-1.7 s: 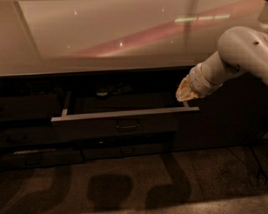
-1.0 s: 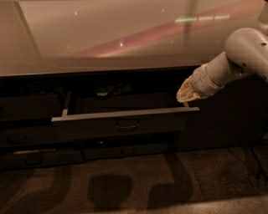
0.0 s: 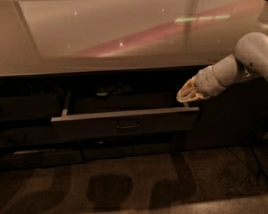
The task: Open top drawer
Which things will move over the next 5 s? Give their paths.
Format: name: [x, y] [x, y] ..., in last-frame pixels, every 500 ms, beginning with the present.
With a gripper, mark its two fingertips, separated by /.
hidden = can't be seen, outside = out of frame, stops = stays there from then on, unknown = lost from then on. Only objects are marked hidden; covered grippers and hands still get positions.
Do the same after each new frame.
robot gripper: [177, 98]/[179, 102] [176, 97]/[178, 100] [176, 95]/[178, 98] [172, 96]/[174, 99] [164, 103]/[166, 106] [165, 103]/[168, 106] [167, 104]/[170, 107] [168, 104]/[170, 107] [168, 105]/[171, 108] [168, 106]/[170, 109] [167, 107]/[170, 110]

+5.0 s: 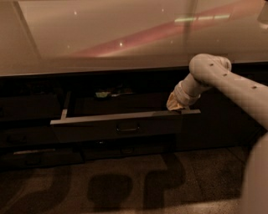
dark drawer with metal handle: [124, 114] [125, 118] [125, 122] [126, 128] [126, 136] [127, 140] stops
green chip bag: [114, 90] [114, 94] [114, 98] [114, 104] [114, 113] [115, 117] stops
robot gripper: [167, 107]/[170, 110] [169, 113]/[171, 116] [169, 115]/[174, 122] [168, 113]/[178, 132] [167, 109]/[186, 148] [163, 117]/[184, 154] [163, 124]/[184, 157] [163, 121]/[184, 157] [163, 114]/[182, 157] stops

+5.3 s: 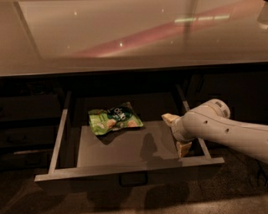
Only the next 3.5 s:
dark drawer with metal handle: [127, 141] [128, 144] [128, 152] stops
green chip bag: [115, 119] [115, 122] [115, 130] stops
robot gripper: [162, 116]/[180, 157] [158, 122]/[178, 162] [157, 126]/[179, 171] [157, 126]/[179, 171] [157, 127]/[179, 172] [155, 120]/[176, 166] [153, 114]/[174, 160] [152, 110]/[173, 156]

